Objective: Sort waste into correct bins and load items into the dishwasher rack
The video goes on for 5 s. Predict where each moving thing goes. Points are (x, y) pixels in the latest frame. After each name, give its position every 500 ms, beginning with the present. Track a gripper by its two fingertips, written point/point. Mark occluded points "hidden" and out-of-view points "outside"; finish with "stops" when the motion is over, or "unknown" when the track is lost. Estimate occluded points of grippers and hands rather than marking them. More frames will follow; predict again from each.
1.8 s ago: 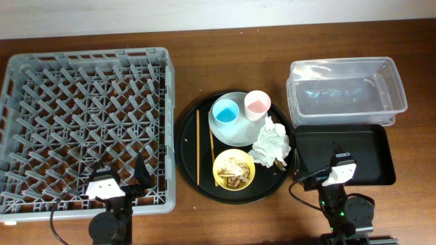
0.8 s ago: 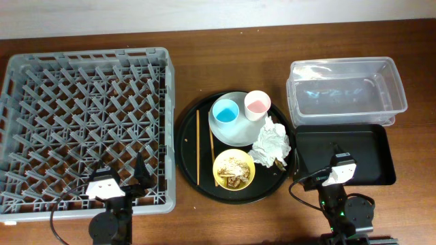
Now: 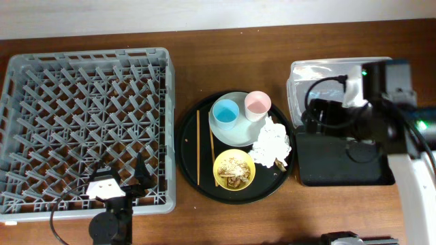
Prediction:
crumpled white napkin: (270, 144) (270, 145) (304, 120) (332, 99) (337, 97) stops
brown and gold wrapper: (279, 164) (281, 165) hidden hidden (362, 81) stops
yellow bowl: (234, 169) (234, 169) (232, 170) (230, 171) (230, 171) (231, 170) (246, 166) (299, 151) (323, 145) (346, 139) (265, 159)
food scraps: (234, 172) (234, 172) (231, 173) (230, 174) (230, 174) (230, 174) (234, 171) hidden hidden (346, 153) (346, 153)
robot's right gripper: (304, 117)/(341, 124) (253, 153)/(284, 149) (274, 119)/(274, 119) (317, 81)/(351, 87) (207, 190)/(219, 180) (215, 186)/(221, 181) (220, 185)/(220, 185) (313, 135)/(314, 135) (350, 124)/(350, 124) (360, 128)/(360, 128) (234, 168)/(235, 168)

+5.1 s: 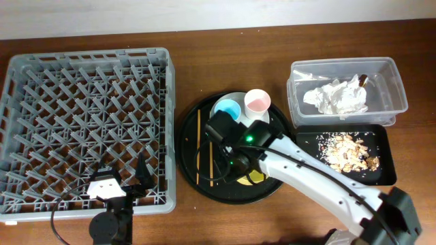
blue cup: (227, 114) hidden hidden (220, 103) (223, 105) (206, 115) (190, 113) (152, 91) (126, 84) (136, 105) (135, 103)
robot's left gripper: (104, 161)/(139, 154) (104, 161)/(139, 154) (104, 161)/(139, 154) (104, 161)/(139, 154) (156, 126)/(183, 139) (196, 128)/(199, 150) (190, 119)/(194, 133) (130, 113)/(147, 106) (117, 99)/(136, 92) (114, 109)/(144, 97) (112, 122)/(150, 115)
robot's right gripper: (231, 171)/(231, 171) (219, 155)/(232, 144) (219, 125)/(225, 119) (207, 105)/(207, 105) (238, 108)/(238, 108) (212, 124)/(212, 124) (225, 117)/(220, 106) (241, 123)/(258, 104) (249, 118)/(269, 97) (249, 118)/(269, 97) (242, 111)/(262, 90)

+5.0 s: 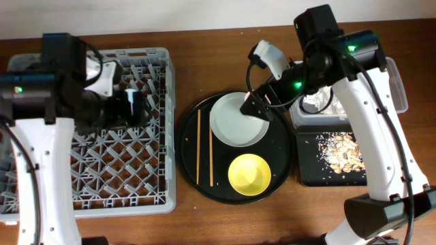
pink cup: (257, 104) (257, 104) hidden (217, 101) (199, 97) (204, 97) (193, 94) (139, 105) (129, 124) (131, 136) (133, 136)
robot's left gripper: (112, 122)/(150, 115) (126, 122)/(164, 120) (128, 121)/(167, 119) (197, 85)/(203, 120) (200, 95)/(202, 119) (200, 96)/(202, 114) (187, 90)/(190, 106) (105, 104)/(125, 101) (117, 132)/(135, 128) (108, 133)/(141, 124) (143, 136)/(143, 136)
robot's right gripper: (242, 111)/(262, 90) (235, 107)/(246, 101) (246, 100)/(246, 100) (227, 115)/(227, 115) (213, 110)/(213, 110) (235, 91)/(235, 91) (231, 116)/(233, 114) (245, 119)/(274, 104) stops

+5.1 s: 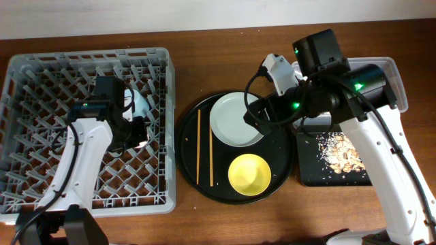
wooden chopstick: (211, 149) (211, 149) (211, 149) (211, 149) (211, 149) (187, 145) (157, 142) (163, 152) stops
wooden chopstick: (198, 147) (198, 147) (198, 147) (198, 147) (198, 146) (198, 145) (198, 145) (198, 145) (198, 145) (198, 145) (177, 149)
robot's left gripper: (138, 142)/(138, 142) (121, 129)/(123, 128) (171, 127)/(183, 125) (205, 152)/(217, 153) (210, 153)/(216, 153) (203, 129)/(203, 129) (156, 142)/(156, 142) (152, 143)/(163, 143) (194, 134)/(204, 136) (197, 142)/(205, 143) (173, 128)/(174, 128)
robot's right gripper: (246, 120)/(275, 104) (246, 120)/(275, 104) (246, 120)/(275, 104) (270, 101)/(304, 94) (295, 92)/(330, 91) stops

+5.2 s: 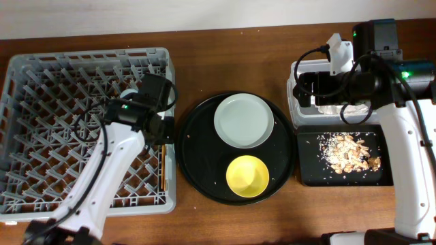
pale grey plate: (244, 120) (242, 122) (241, 123) (233, 120) (199, 102) (165, 83) (147, 72) (150, 73) stops
robot's left gripper: (155, 135)/(158, 135) (175, 138)/(195, 138) (177, 137)/(198, 137) (179, 135)/(200, 135) (227, 112)/(231, 115) (137, 86)/(139, 86) (130, 85)/(133, 85) (132, 86)/(147, 83) (159, 132)/(188, 133) (263, 175)/(279, 189) (266, 185)/(270, 188)
robot's right gripper: (295, 92)/(330, 91) (292, 88)/(327, 87) (263, 119)/(281, 118) (269, 114)/(269, 114) (283, 106)/(283, 106) (282, 101)/(316, 103) stops

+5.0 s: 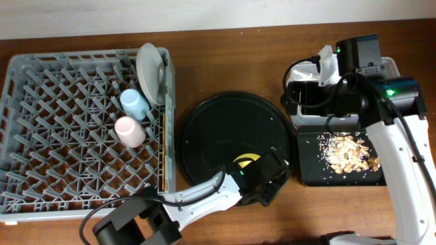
yellow bowl: (250, 174) (197, 137) (171, 144) (149, 157) (146, 162) (145, 163) (140, 165) (142, 163) stops
robot's left gripper: (266, 185)/(270, 188) (216, 135)/(216, 135) (153, 139)/(153, 139) (142, 147)/(142, 147) (113, 138)/(124, 127) (143, 166)/(143, 166) (120, 185)/(123, 184) (132, 189)/(132, 189) (133, 167)/(152, 159) (127, 164)/(160, 150) (127, 163)/(159, 149)
robot's right gripper: (282, 100)/(317, 103) (282, 100)/(317, 103) (282, 100)/(317, 103) (282, 100)/(317, 103) (282, 100)/(317, 103) (282, 100)/(317, 103) (282, 100)/(317, 103) (282, 100)/(317, 103) (282, 100)/(317, 103) (283, 100)/(317, 103) (355, 152)/(410, 145)

